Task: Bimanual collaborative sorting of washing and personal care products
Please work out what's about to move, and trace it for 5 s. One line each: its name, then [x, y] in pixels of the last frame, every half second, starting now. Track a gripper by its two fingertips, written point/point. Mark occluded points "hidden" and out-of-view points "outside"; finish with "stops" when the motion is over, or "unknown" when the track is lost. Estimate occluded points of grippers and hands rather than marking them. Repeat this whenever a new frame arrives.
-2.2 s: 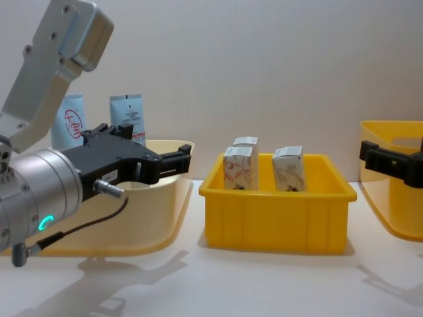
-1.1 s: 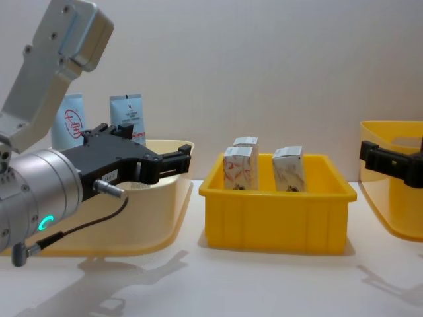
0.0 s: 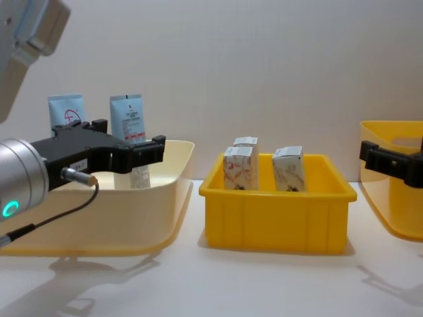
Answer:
blue and white cleanser tube: [130, 149] [130, 149] [130, 149] [130, 149] [130, 149] [132, 148] [135, 148] [131, 117] [128, 87] [160, 71] [208, 75]
left gripper: [100, 128]/[159, 147] [92, 130]/[151, 141] [90, 136]/[146, 143] [95, 140]/[149, 145] [102, 142]/[156, 145] [114, 143]/[157, 145] [132, 141]/[150, 143] [127, 105]/[146, 105] [121, 69]/[141, 67] [152, 53]/[175, 49] [200, 52]/[223, 49]

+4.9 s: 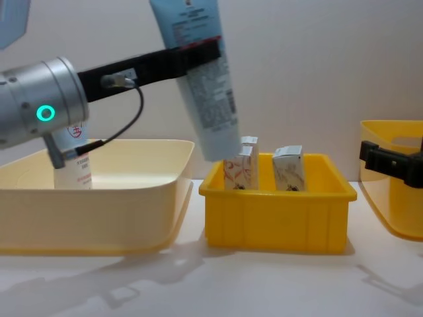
blue and white cleanser tube: [202, 74] [229, 81] [237, 82] [240, 83] [241, 83] [241, 83] [238, 83] [236, 83] [239, 83] [243, 83] [305, 69]
left gripper: [194, 52]/[217, 48] [225, 54]/[245, 51] [232, 54]/[253, 51] [235, 55]/[256, 52] [236, 55]/[257, 52] [236, 55]/[257, 52] [236, 55]/[256, 52] [234, 55]/[257, 51] [223, 57]/[265, 49] [213, 59]/[273, 48] [213, 59]/[273, 48]
right gripper: [365, 152]/[422, 145] [364, 151]/[422, 145] [343, 139]/[402, 132] [299, 120]/[353, 111] [247, 113]/[301, 104] [212, 117]/[266, 108] [202, 118]/[248, 110] [200, 117]/[237, 110] [205, 116]/[241, 110] [210, 116]/[246, 109] [272, 102]/[307, 96]

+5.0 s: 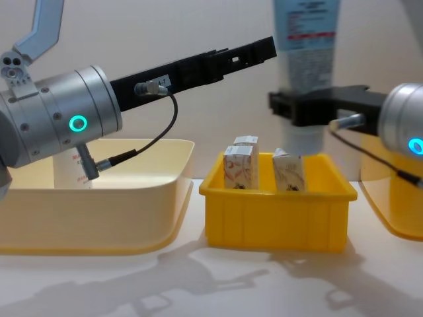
blue and white cleanser tube: [305, 69] [378, 42] [416, 41] [422, 56] hidden hidden hidden hidden hidden hidden hidden
left gripper: [213, 59]/[273, 48] [213, 59]/[273, 48] [213, 59]/[273, 48] [213, 59]/[273, 48] [213, 59]/[273, 48] [213, 59]/[273, 48] [213, 59]/[273, 48] [213, 59]/[273, 48] [213, 59]/[273, 48] [211, 64]/[270, 54] [204, 89]/[257, 88]
right gripper: [272, 102]/[307, 96] [346, 73]/[379, 70] [395, 71]/[418, 69] [414, 87]/[422, 85] outside outside [422, 128]/[422, 123] [416, 113]/[422, 107] [404, 78]/[422, 73] [394, 73]/[422, 67] [373, 128]/[422, 121]

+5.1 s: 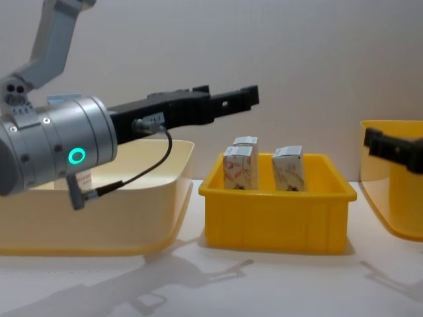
left gripper: [203, 94]/[254, 95] [175, 109]/[229, 120] [147, 125]/[203, 145] [131, 132]/[189, 156] [127, 132]/[186, 157] stops
right gripper: [369, 139]/[422, 132] [367, 144]/[422, 138] [366, 150]/[422, 143] [364, 152]/[422, 145] [358, 151]/[417, 144] [337, 151]/[396, 143] [307, 157]/[363, 145] [284, 164]/[340, 149] [274, 162]/[330, 149] [267, 160]/[324, 148] [261, 164]/[319, 152]

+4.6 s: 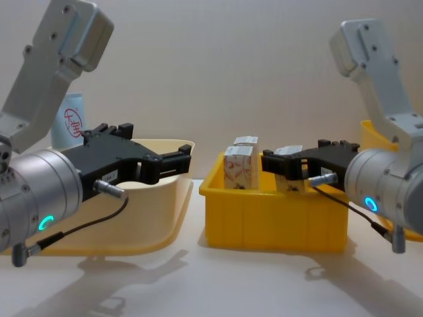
white patterned soap box: [290, 184] [290, 184] [290, 184] [291, 184] [288, 183] [292, 162] [326, 134] [360, 106] [388, 91] [402, 94] [415, 103]
right gripper: [266, 160]/[323, 148] [260, 164]/[318, 153] [259, 169]/[317, 157] [266, 169]/[309, 160] [272, 168]/[305, 162] [276, 147]/[310, 143] [309, 120]/[343, 116] [342, 92]/[377, 89] [369, 78]/[404, 75] [382, 80]/[417, 78] [395, 90]/[421, 87]

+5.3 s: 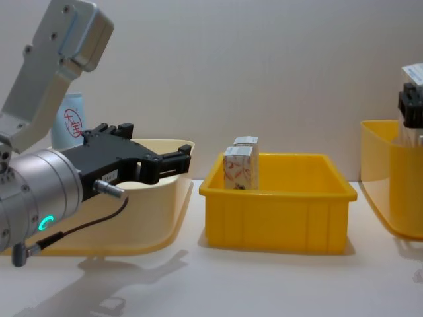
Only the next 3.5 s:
white patterned soap box: [422, 110] [422, 123] hidden hidden hidden hidden hidden hidden
right gripper: [404, 97]/[422, 94] [405, 109]/[422, 106] [394, 113]/[422, 109] [386, 111]/[422, 107] [372, 104]/[420, 99] [357, 97]/[417, 90] [357, 113]/[419, 107] [364, 139]/[422, 133]

